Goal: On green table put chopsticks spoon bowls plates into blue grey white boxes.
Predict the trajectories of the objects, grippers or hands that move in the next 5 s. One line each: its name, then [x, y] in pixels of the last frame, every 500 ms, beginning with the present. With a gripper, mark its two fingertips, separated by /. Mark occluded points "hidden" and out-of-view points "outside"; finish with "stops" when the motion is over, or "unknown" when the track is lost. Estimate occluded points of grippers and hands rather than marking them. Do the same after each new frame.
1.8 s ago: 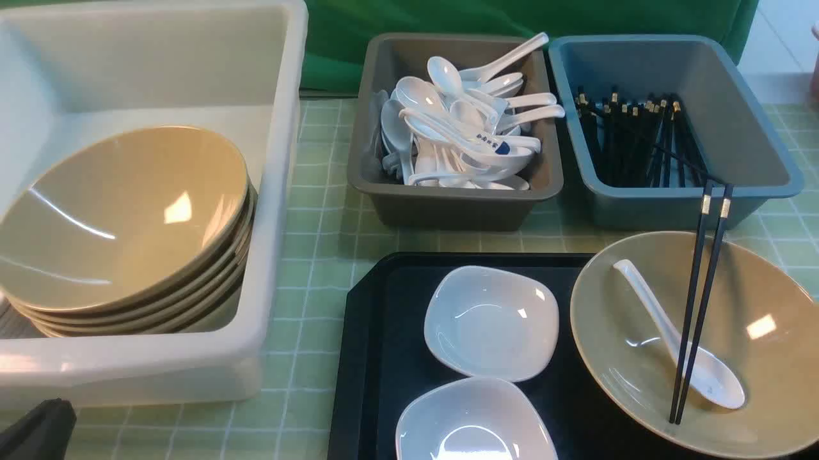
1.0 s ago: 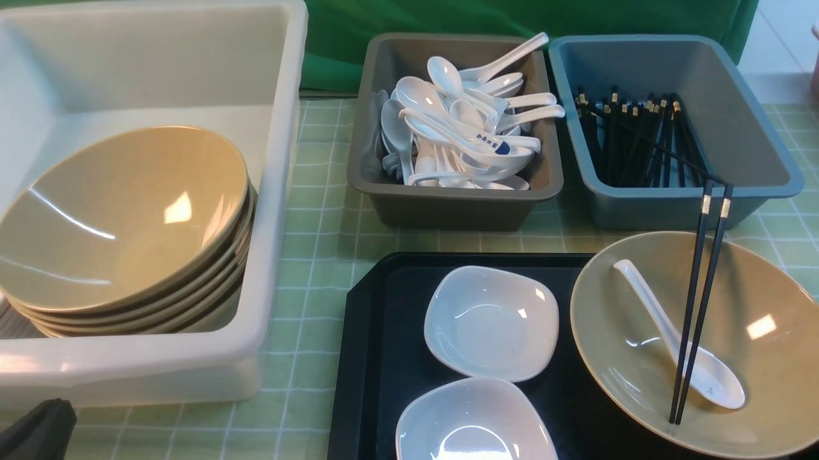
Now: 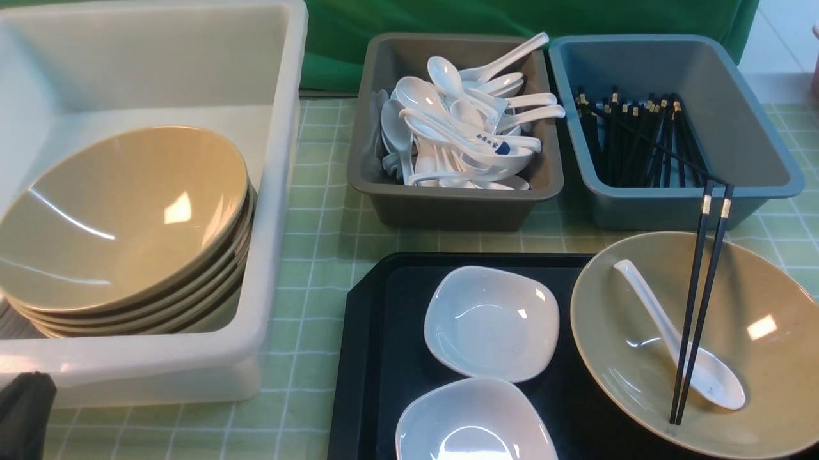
pair of black chopsticks: [697, 303] [697, 303] [697, 303] [697, 303] [697, 303] [697, 303] [698, 304] [699, 232] [692, 142] [657, 84] [640, 139]
robot's left gripper: [38, 387]/[38, 387] [47, 383]/[47, 383] outside outside [202, 220]/[202, 220] [310, 273]/[310, 273] [321, 216]/[321, 216] [322, 217]/[322, 217] [322, 213]/[322, 213] [322, 207]/[322, 207] [321, 226]/[321, 226]
robot's right gripper: outside outside outside outside [779, 254]/[810, 261] [695, 264]/[736, 279] [683, 267]/[716, 279] [692, 273]/[700, 276] [695, 72]/[703, 75] [658, 66]/[665, 69] [664, 37]/[698, 47]

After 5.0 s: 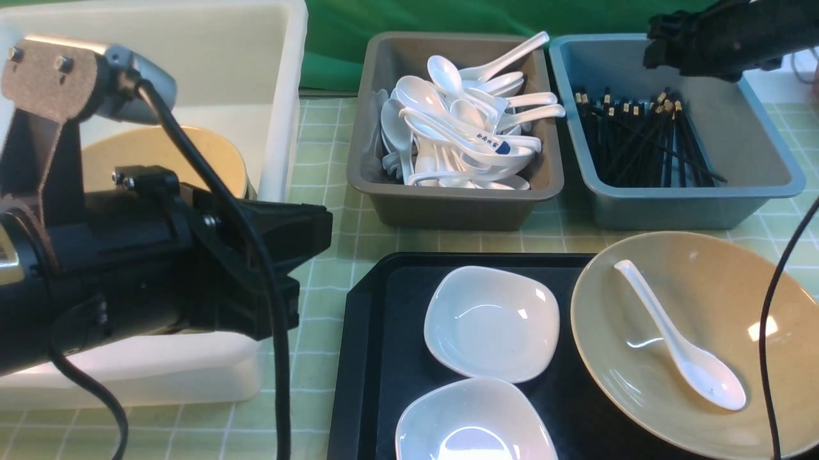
white soup spoon: [682, 340] [682, 340] [659, 275] [636, 209] [553, 119] [468, 98] [457, 118] [457, 118] [457, 118] [457, 118] hidden
large beige bowl: [705, 345] [705, 345] [705, 345] [705, 345] [705, 345] [705, 345] [705, 345] [705, 345] [705, 345] [694, 348] [389, 107]
robot's left gripper: [321, 226]/[321, 226] [321, 241]/[321, 241] [321, 244]/[321, 244] [321, 243]/[321, 243] [321, 244]/[321, 244] [316, 304]/[317, 304] [406, 322]/[413, 325] [556, 264]/[588, 271] [578, 303]/[611, 308] [593, 281]/[595, 281] [266, 64]/[267, 64]
robot's right gripper: [664, 37]/[698, 47] [644, 133]/[686, 123] [647, 311]/[681, 288] [647, 299]/[656, 294] [509, 5]/[519, 0] [458, 30]/[488, 23] [628, 96]/[661, 70] outside outside outside [685, 178]/[689, 174]

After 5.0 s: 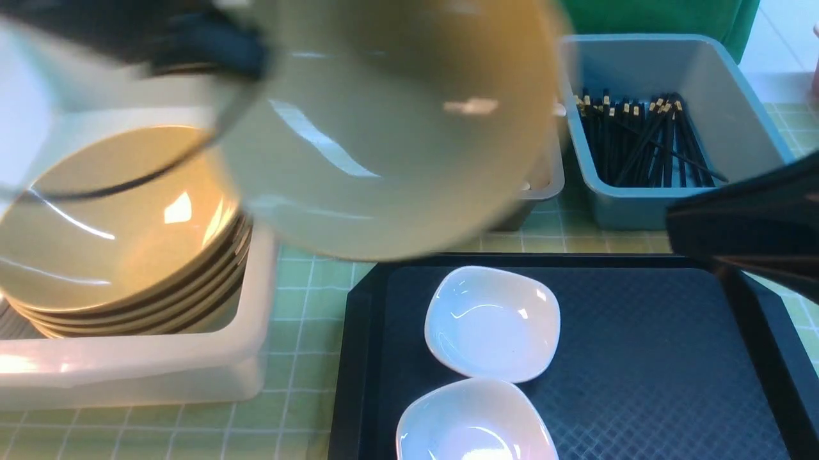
large beige bowl: [389, 107] [59, 157] [105, 211] [114, 210] stops
small white square dish: [491, 323] [491, 323] [491, 323] [491, 323] [491, 323] [491, 323] [491, 323] [378, 225] [215, 155] hidden hidden
robot's left gripper: [266, 64]/[267, 64] outside outside outside/[22, 188] [274, 177]/[339, 167] [424, 263]/[472, 268] [453, 302]/[478, 305] [460, 243]/[461, 243] [129, 151]/[130, 150] outside outside
robot's right gripper: [685, 178]/[689, 174] [601, 211]/[605, 208] [595, 220]/[601, 213] [558, 256]/[595, 242] [564, 240]/[603, 231] [614, 266]/[647, 237] [635, 273]/[666, 237] [636, 272]/[668, 236] [529, 198]/[546, 155] [296, 113]/[298, 110] [300, 120]/[302, 117]

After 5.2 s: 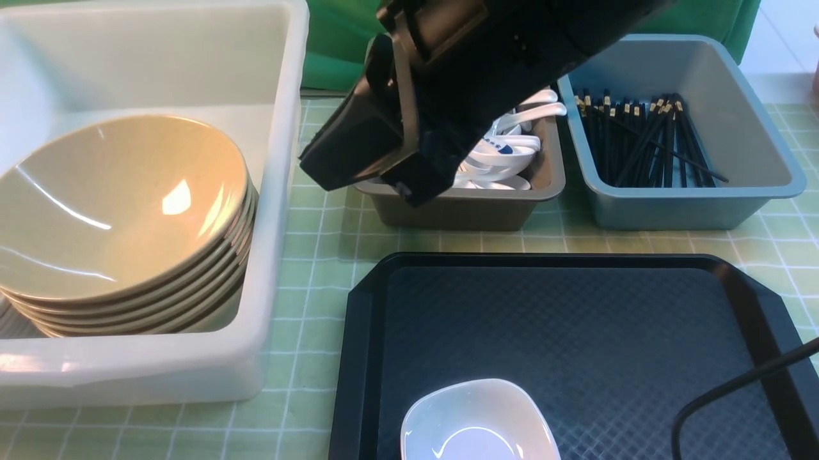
small white square dish: [480, 442] [480, 442] [480, 442] [480, 442] [480, 442] [473, 417] [448, 318] hidden hidden hidden hidden
robot's left gripper: outside outside outside [183, 184]/[257, 177] [425, 367]/[451, 397] [454, 432]/[458, 437] [349, 204]/[350, 204] outside outside outside outside
robot's right gripper: [304, 121]/[306, 117] [308, 134]/[311, 129] [326, 143]/[329, 138] [603, 176]/[606, 170] [621, 250]/[626, 243] [620, 250]/[625, 241] [569, 155]/[575, 144] [204, 69]/[212, 57] [203, 82]/[212, 69] [208, 85]/[217, 72] [333, 29]/[342, 13]

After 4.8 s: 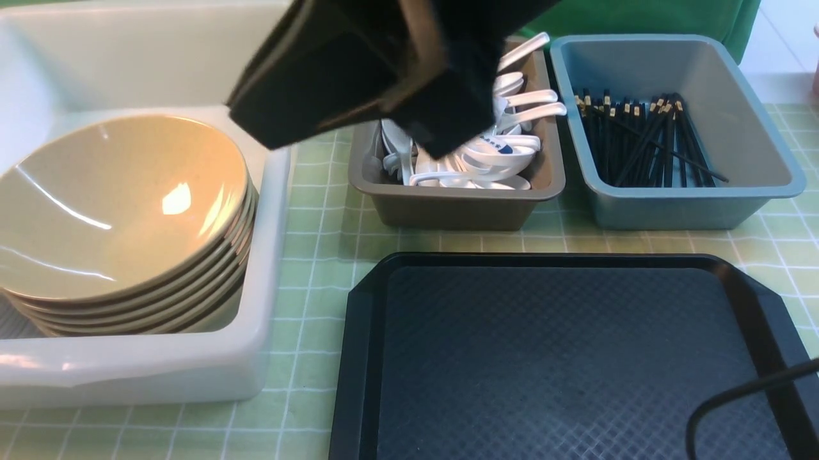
robot's left gripper: outside [78, 130]/[135, 119] [126, 209]/[127, 209] outside outside outside [42, 415]/[42, 415] [69, 415]/[69, 415] stops
robot's right gripper: [224, 48]/[233, 33] outside outside outside outside outside outside outside outside outside outside

